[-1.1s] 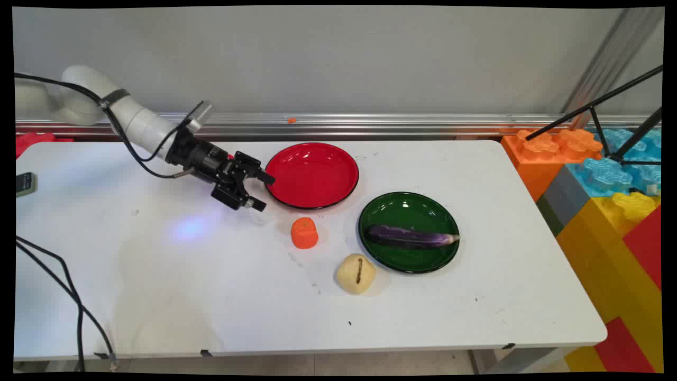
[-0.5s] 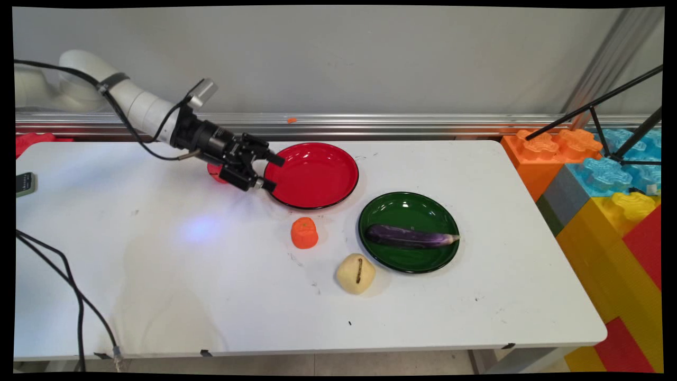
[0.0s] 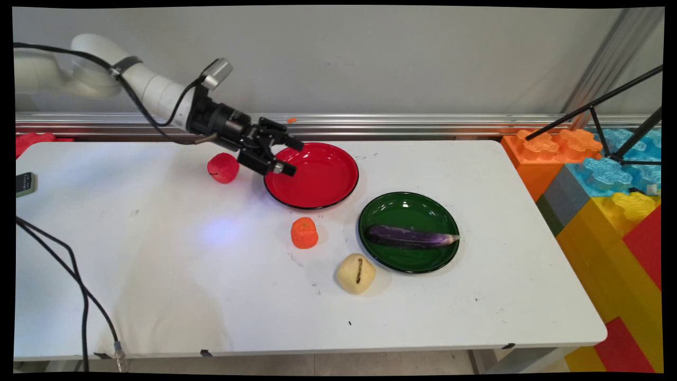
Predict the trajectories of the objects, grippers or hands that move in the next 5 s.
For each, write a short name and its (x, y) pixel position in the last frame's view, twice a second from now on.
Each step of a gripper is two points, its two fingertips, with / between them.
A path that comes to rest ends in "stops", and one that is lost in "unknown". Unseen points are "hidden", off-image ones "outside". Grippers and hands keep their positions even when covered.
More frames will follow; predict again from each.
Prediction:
black two-finger gripper: (294, 173)/(303, 147) (319, 174)/(326, 149) (344, 176)/(350, 151) (366, 179)/(371, 155) (377, 191)/(382, 166) (388, 203)/(392, 178) (396, 215)/(400, 190) (397, 228)/(402, 203) (391, 239)/(400, 215) (389, 246)/(398, 221) (387, 244)/(396, 225)

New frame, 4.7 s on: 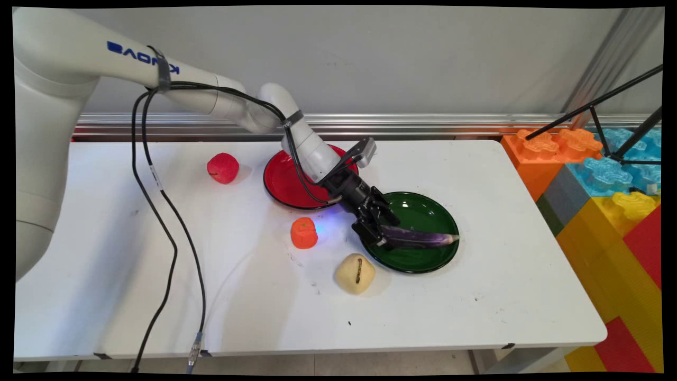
purple eggplant: (410, 237) (411, 238) (407, 226) (389, 208) (355, 196) (315, 194) (276, 214) (253, 233) (249, 243) (257, 254) (267, 265)
black two-finger gripper: (388, 248)/(398, 223) (386, 242)/(394, 226) (382, 229)/(389, 214) (366, 213)/(372, 198) (331, 202)/(337, 187) (291, 200)/(298, 184) (252, 219)/(260, 204) (228, 238)/(239, 221) (223, 247)/(235, 230) (229, 253)/(245, 234) (235, 258)/(256, 236)

